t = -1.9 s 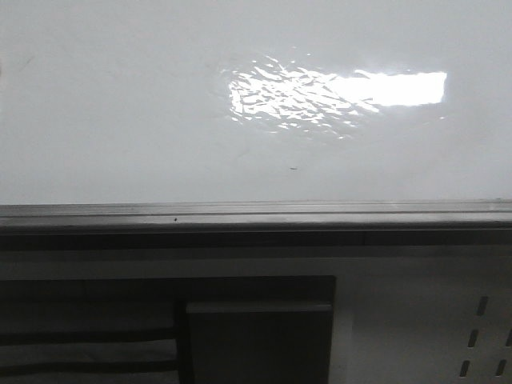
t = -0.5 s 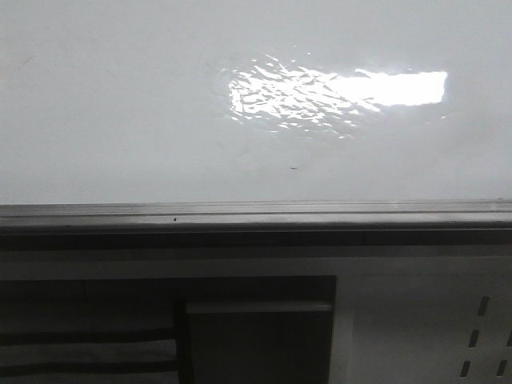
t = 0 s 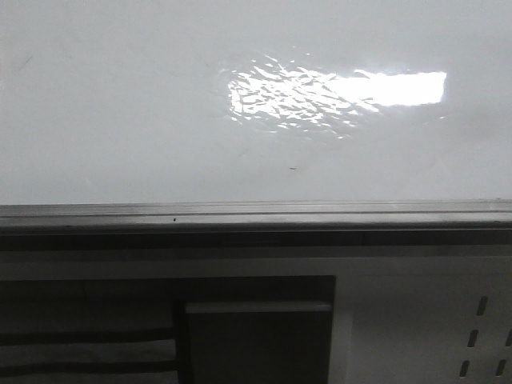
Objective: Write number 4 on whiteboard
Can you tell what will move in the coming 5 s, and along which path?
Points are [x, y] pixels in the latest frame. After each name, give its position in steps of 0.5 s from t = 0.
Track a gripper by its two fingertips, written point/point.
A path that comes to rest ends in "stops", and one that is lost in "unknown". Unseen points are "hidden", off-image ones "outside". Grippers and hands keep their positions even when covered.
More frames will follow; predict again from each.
marker wrapped in tape with a red patch: hidden hidden hidden hidden hidden hidden hidden [3, 38] [108, 20] [261, 8] [301, 9]
left gripper: outside outside outside outside outside outside outside outside [110, 70]/[98, 42] [227, 67]/[215, 37] [251, 63]/[244, 33]

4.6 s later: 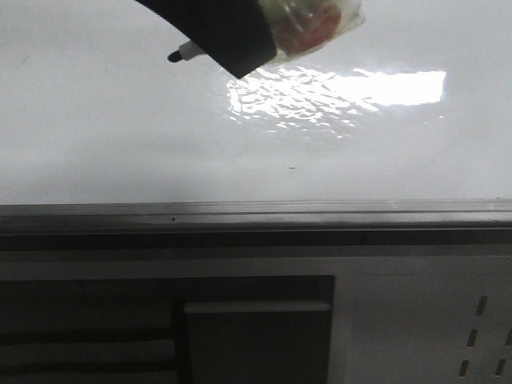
marker wrapped in tape with a red patch: [293, 6] [303, 9] [312, 12] [343, 24] [456, 72] [445, 32] [339, 42] [333, 53] [378, 58] [355, 35] [333, 12]
left gripper: [256, 66]/[244, 36] [250, 63]/[244, 32] [245, 59]/[243, 29] [240, 56]/[243, 26] outside outside outside outside outside outside [166, 72]/[174, 29]
right gripper: outside outside outside [365, 14]/[379, 18] outside [458, 18]/[482, 31] [340, 35]/[365, 44] [330, 48]/[355, 56] [379, 58]/[405, 66] outside outside

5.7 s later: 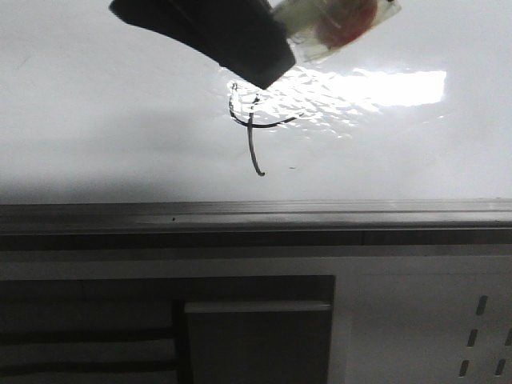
marker wrapped in tape with a red patch: [328, 4] [322, 9] [215, 21] [59, 34] hidden hidden hidden hidden hidden hidden hidden
left gripper: [278, 75]/[268, 42] [267, 76]/[260, 45] [166, 79]/[159, 51] [24, 83]/[16, 58] outside outside outside outside outside outside outside

